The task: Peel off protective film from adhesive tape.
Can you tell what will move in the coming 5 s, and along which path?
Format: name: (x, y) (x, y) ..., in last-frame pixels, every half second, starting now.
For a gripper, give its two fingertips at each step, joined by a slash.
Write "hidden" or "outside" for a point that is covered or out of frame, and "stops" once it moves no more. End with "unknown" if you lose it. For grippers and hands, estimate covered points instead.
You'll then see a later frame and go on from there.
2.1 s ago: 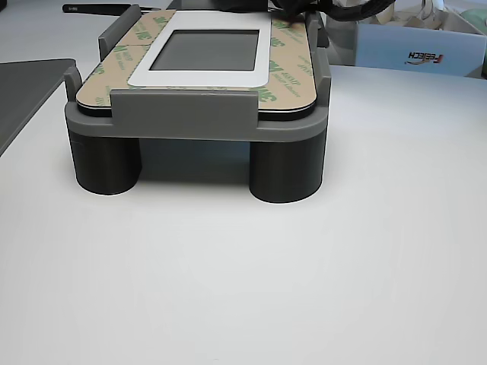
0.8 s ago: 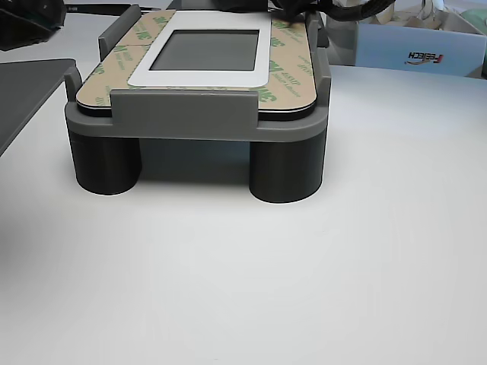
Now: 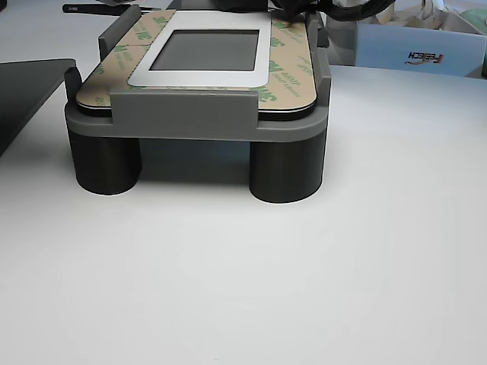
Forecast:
left gripper: (119, 3)/(113, 5) outside outside outside outside (192, 3)/(181, 4) (193, 6)/(183, 7) (195, 10)/(185, 12) (197, 14)/(187, 16) (196, 16)/(186, 17) (194, 17)/(184, 19)

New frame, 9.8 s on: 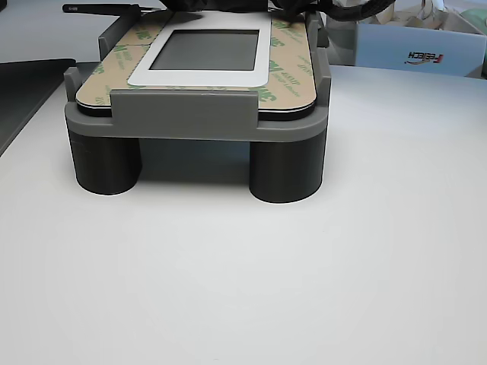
left gripper: (196, 10)/(186, 11) (196, 15)/(186, 17) (195, 18)/(185, 21) (190, 18)/(180, 21) (191, 10)/(181, 12) (193, 5)/(182, 6) (195, 9)/(185, 10) (197, 13)/(187, 14) stops

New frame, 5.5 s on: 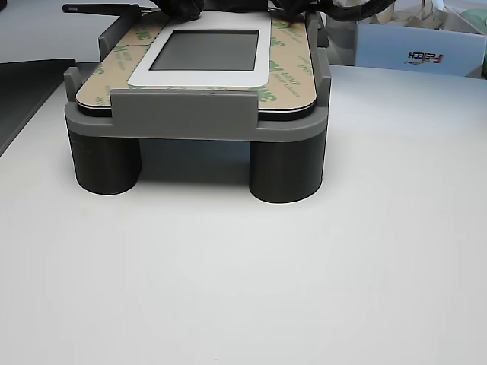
left gripper: (193, 17)/(183, 20) (191, 16)/(181, 18) (188, 14)/(178, 16) (185, 13)/(175, 14) (183, 12)/(173, 13) (181, 11)/(171, 12) (179, 15)/(169, 17) (182, 17)/(172, 19) (184, 18)/(174, 20) (186, 19)/(176, 21) outside

